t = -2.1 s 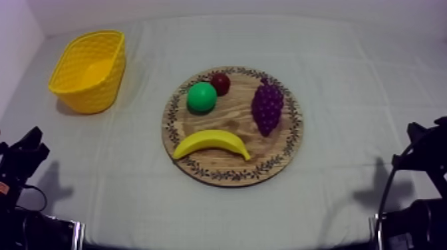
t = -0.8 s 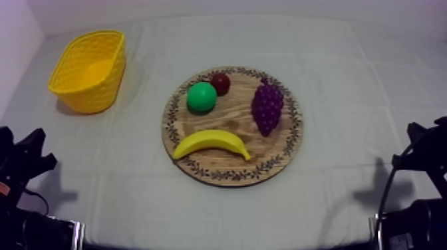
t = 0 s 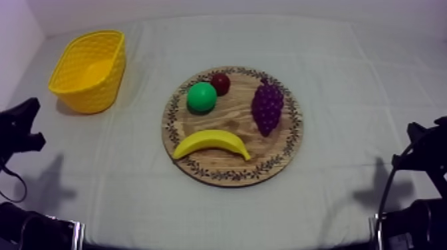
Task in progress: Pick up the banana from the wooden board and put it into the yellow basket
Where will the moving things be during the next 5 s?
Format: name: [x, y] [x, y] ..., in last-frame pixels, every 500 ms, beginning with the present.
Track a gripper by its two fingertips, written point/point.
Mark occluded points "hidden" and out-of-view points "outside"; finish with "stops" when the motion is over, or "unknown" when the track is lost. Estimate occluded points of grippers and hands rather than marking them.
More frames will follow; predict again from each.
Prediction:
robot's left gripper: [38, 104]/[38, 104] [53, 44]/[53, 44] [115, 30]/[116, 31] [168, 96]/[168, 96] [171, 116]/[172, 120] [156, 102]/[177, 145] [165, 111]/[186, 150] [188, 120]/[204, 156] [204, 123]/[217, 155] [205, 136]/[213, 152] [198, 133]/[207, 149]

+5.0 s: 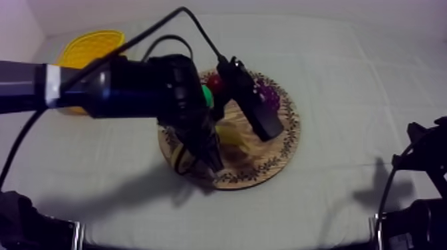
yellow banana: [207, 140] [180, 66] [117, 6] [92, 21] [87, 46] [87, 62] [90, 70] [93, 76] stops
robot's left gripper: [198, 133]/[207, 149] [168, 69]/[180, 85] [111, 8]/[125, 17] [74, 18]/[88, 23] [83, 49]/[96, 52] [79, 68]/[92, 70] [77, 65]/[96, 69] [79, 71]/[87, 74] [73, 88]/[76, 88] [49, 116]/[49, 116] [49, 136]/[49, 136]

